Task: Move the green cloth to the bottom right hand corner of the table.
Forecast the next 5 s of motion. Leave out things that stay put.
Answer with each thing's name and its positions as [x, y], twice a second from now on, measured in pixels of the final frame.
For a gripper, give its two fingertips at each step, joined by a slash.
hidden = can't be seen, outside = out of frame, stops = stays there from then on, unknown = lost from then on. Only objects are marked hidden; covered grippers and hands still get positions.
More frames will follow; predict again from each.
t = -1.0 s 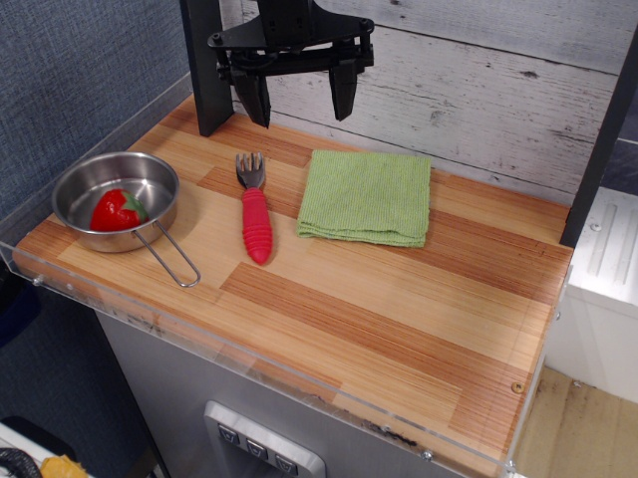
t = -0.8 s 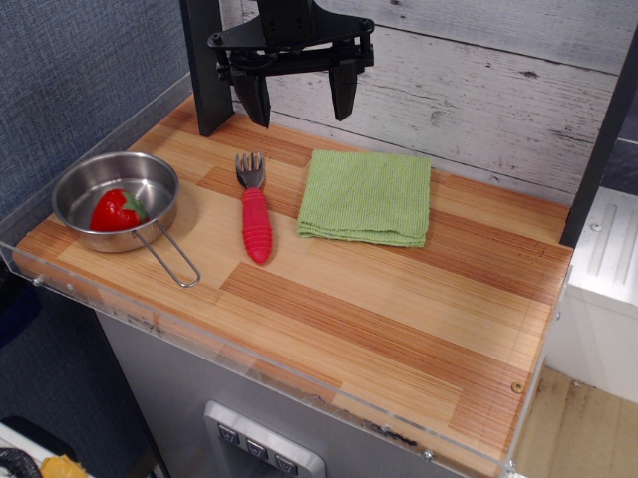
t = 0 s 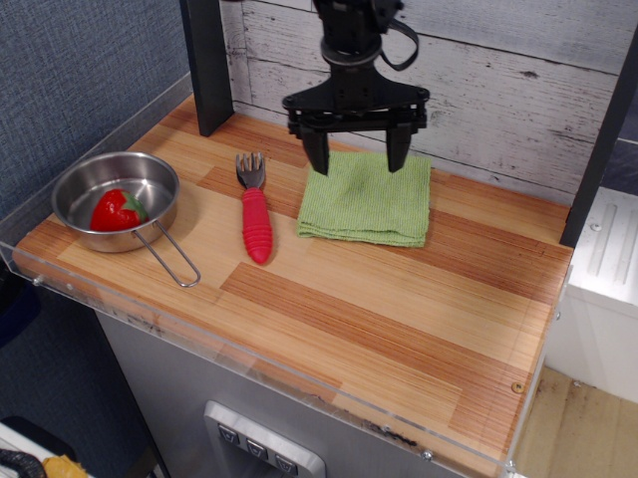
green cloth: [366, 198] [366, 198] [366, 198] [368, 203] [380, 216] [412, 261] [435, 306] [446, 339] stops
black robot gripper: [324, 175]/[394, 172] [333, 185]/[400, 182] [331, 208]/[397, 206] [333, 214]/[398, 214] [344, 226]/[410, 227] [373, 266]/[444, 274] [394, 310]/[470, 320] [404, 342]/[485, 357] [410, 339]/[495, 352] [399, 285]/[490, 292] [398, 235]/[496, 238]

